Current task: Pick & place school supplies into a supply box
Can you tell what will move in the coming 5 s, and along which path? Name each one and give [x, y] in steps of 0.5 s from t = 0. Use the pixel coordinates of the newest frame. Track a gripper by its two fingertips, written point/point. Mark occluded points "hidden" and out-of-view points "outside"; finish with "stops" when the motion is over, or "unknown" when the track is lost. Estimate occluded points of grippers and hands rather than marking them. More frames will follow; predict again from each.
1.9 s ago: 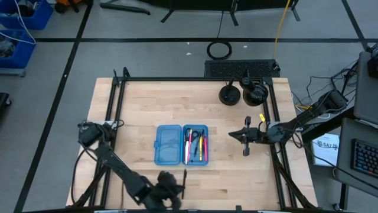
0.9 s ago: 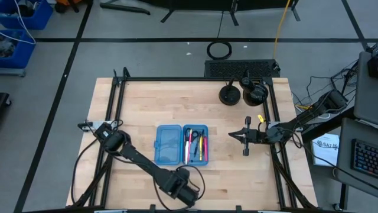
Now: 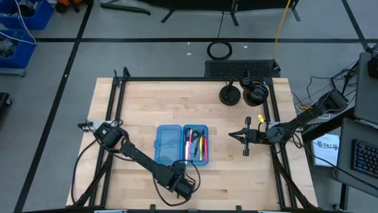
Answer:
black pen: [181, 183] hidden hidden [194, 156] [194, 147] [194, 144] stops
robot's left gripper: [176, 183]/[181, 185] [177, 185]/[177, 185] [184, 186]/[184, 186] [196, 147]/[197, 147] [198, 141]/[198, 141] [193, 142]/[194, 142] [191, 142]/[195, 144] [190, 144]/[191, 150] [176, 147]/[176, 147] [177, 129]/[177, 130] [161, 126]/[161, 126]
robot's right gripper: [229, 134]/[229, 134] [229, 134]/[229, 134] [229, 135]/[229, 134] [229, 134]/[229, 134] [229, 136]/[229, 135] [229, 137]/[229, 136] [229, 137]/[229, 136] [229, 137]/[229, 137] [229, 139]/[229, 139] [225, 130]/[225, 130] [233, 126]/[233, 126]

